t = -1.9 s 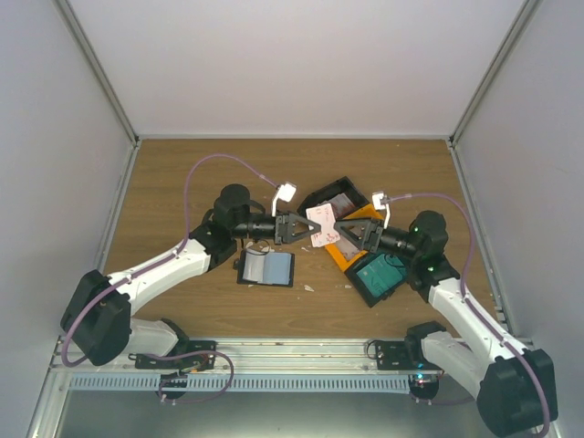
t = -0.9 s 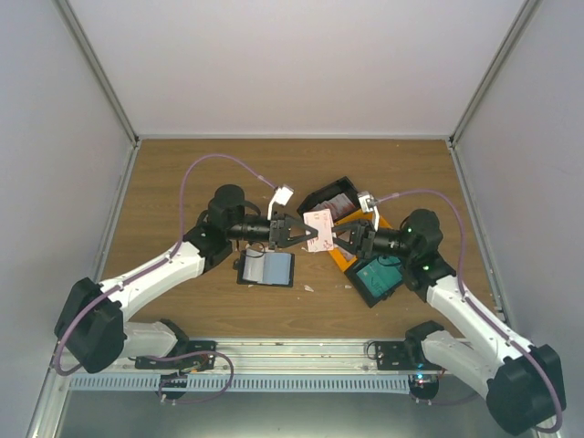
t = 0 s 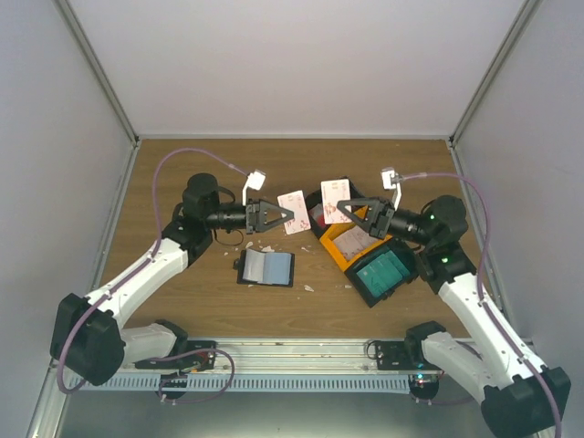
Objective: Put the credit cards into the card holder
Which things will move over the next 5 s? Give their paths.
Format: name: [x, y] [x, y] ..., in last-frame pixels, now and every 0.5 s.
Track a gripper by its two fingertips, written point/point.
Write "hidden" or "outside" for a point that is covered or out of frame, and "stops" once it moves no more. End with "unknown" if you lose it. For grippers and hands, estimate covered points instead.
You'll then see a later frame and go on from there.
white and pink credit card: [294, 212] [282, 231] [269, 250] [261, 263] [262, 262] [262, 261] [264, 263] [267, 269] stops
white and pink credit card: [336, 201] [319, 230] [303, 260] [293, 278] [296, 268] stops
robot's left gripper: [292, 215]/[292, 215] [272, 237]/[273, 237] [259, 261]/[260, 261] [259, 264]/[261, 263] [259, 261]/[261, 261] [261, 263]/[262, 263] [262, 265]/[263, 265] [266, 272]/[268, 271] [266, 272]/[272, 269] [255, 271]/[270, 267] [259, 276]/[266, 273]
robot's right gripper: [339, 203]/[339, 203] [324, 210]/[324, 210] [293, 269]/[293, 269] [295, 280]/[295, 280] [297, 268]/[297, 268] stops

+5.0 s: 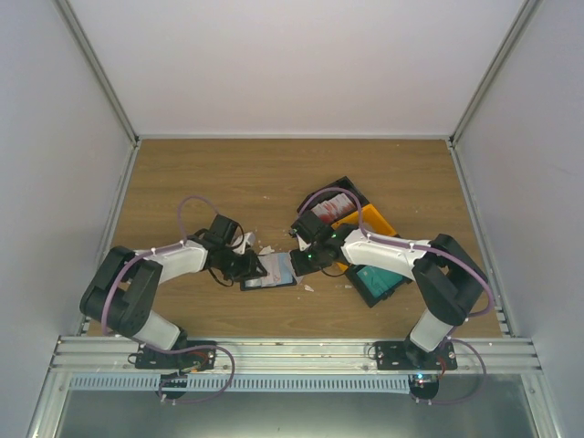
white and pink credit card: [271, 268] [277, 267] [280, 266] [281, 266] [284, 266] stops
robot's left gripper: [260, 276]/[266, 274] [267, 276]/[272, 275] [268, 272]/[275, 271] [268, 266]/[279, 265] [272, 266]/[282, 265] [274, 265]/[284, 266] [274, 263]/[284, 264] [273, 267]/[281, 267] [276, 266]/[286, 266] [277, 267]/[279, 267] [277, 267]/[278, 267]
robot's right gripper: [296, 268]/[296, 268] [296, 267]/[297, 267] [302, 262]/[302, 262] [307, 267]/[307, 267] [303, 266]/[304, 266] [305, 265]/[305, 265] [308, 260]/[309, 260] [308, 259]/[308, 259] [307, 260]/[308, 260] [307, 259]/[307, 259] [303, 263]/[303, 263]

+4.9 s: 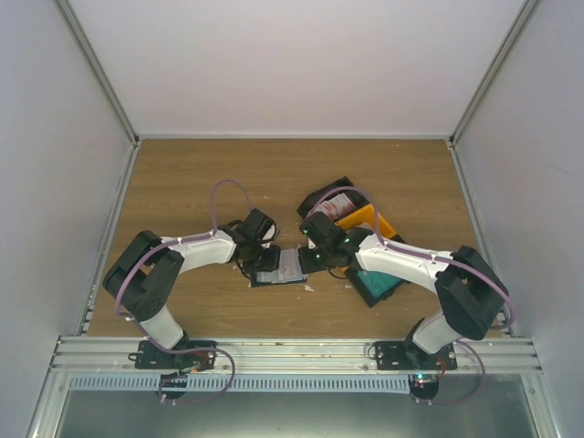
white and pink credit card: [288, 265] [285, 265] [281, 265] [277, 266] [270, 268] stops
white and pink credit card: [302, 264] [298, 266] [294, 268] [290, 268] [289, 260] [288, 247] [281, 251] [282, 250] [284, 250] [295, 258] [279, 262]
robot's left gripper: [277, 267]/[278, 267] [277, 267]/[278, 267] [271, 265]/[276, 265] [262, 252]/[270, 252] [258, 250]/[275, 251] [261, 246]/[281, 246] [273, 248]/[280, 247] [277, 246]/[278, 246] [273, 248]/[277, 247] [259, 264]/[267, 262] [259, 271]/[267, 269]
robot's right gripper: [303, 262]/[303, 262] [305, 266]/[306, 266] [296, 269]/[297, 269] [284, 269]/[285, 269] [289, 263]/[289, 263] [291, 249]/[291, 249] [283, 252]/[283, 252] [290, 253]/[292, 253] [291, 252]/[291, 252] [304, 259]/[304, 259] [285, 264]/[286, 264]

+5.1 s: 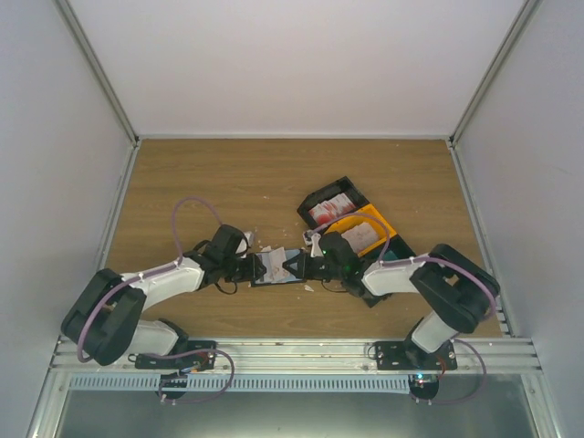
white and pink credit card: [277, 263] [277, 262] [275, 262] [273, 264] [272, 267] [266, 268] stops
robot's left gripper: [258, 271]/[266, 270] [251, 272]/[259, 271] [251, 273]/[256, 272] [251, 273]/[256, 272] [251, 273]/[257, 272] [251, 273]/[257, 273] [250, 276]/[256, 275] [250, 280]/[257, 279] [250, 280]/[258, 279] [239, 257]/[261, 256] [230, 239]/[258, 242]
robot's right gripper: [284, 265]/[284, 265] [283, 263]/[283, 263] [281, 263]/[281, 263] [278, 269]/[278, 269] [279, 271]/[279, 271] [269, 271]/[269, 271] [270, 271]/[275, 273] [274, 273]/[277, 273] [273, 272]/[278, 272] [305, 252]/[325, 253] [350, 248]/[381, 253]

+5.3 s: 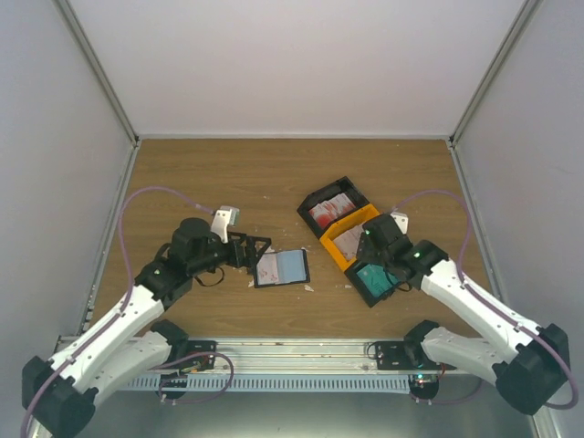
joined black and orange card bins: [358, 240] [358, 240] [347, 227] [343, 221] stops
teal credit card: [379, 276] [379, 276] [362, 264] [355, 259] [353, 259] stops
robot's left gripper: [245, 236]/[270, 241] [258, 237]/[281, 243] stops
robot's right gripper: [364, 243]/[395, 250] [369, 258]/[388, 264] [354, 255]/[373, 259] [350, 251]/[362, 253] [350, 251]/[356, 252] [344, 255]/[350, 255] [336, 259]/[347, 260] [330, 262]/[342, 263] [327, 261]/[340, 262] [325, 269]/[337, 267] [325, 267]/[336, 265]

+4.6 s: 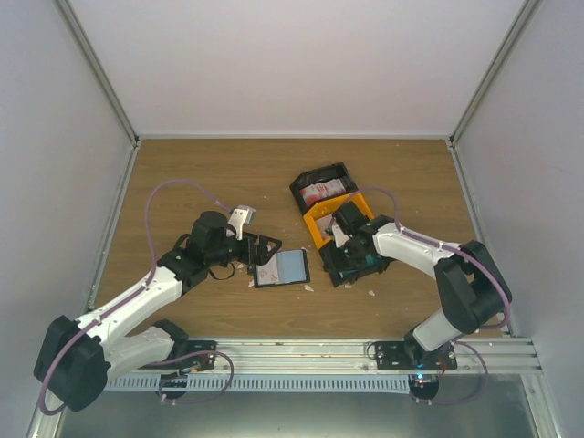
teal credit card: [349, 261] [349, 261] [349, 261] [348, 261] [347, 261] [346, 261] [345, 262] [331, 254] [307, 241] [290, 233] [289, 234]
robot's left gripper: [256, 237]/[281, 243] [256, 238]/[281, 244] [257, 238]/[281, 244] [257, 238]/[281, 244] [257, 238]/[281, 244] [257, 240]/[282, 246] [260, 243]/[284, 248] [264, 236]/[286, 243] [275, 244]/[288, 245] [281, 237]/[285, 237] [279, 236]/[280, 236]
robot's right gripper: [325, 269]/[337, 267] [325, 267]/[336, 265] [327, 266]/[336, 264] [328, 264]/[335, 263] [329, 262]/[334, 261] [334, 260]/[337, 260] [345, 257]/[345, 257] [337, 240]/[338, 240] [301, 227]/[301, 226] [289, 233]/[289, 233] [288, 236]/[293, 233]

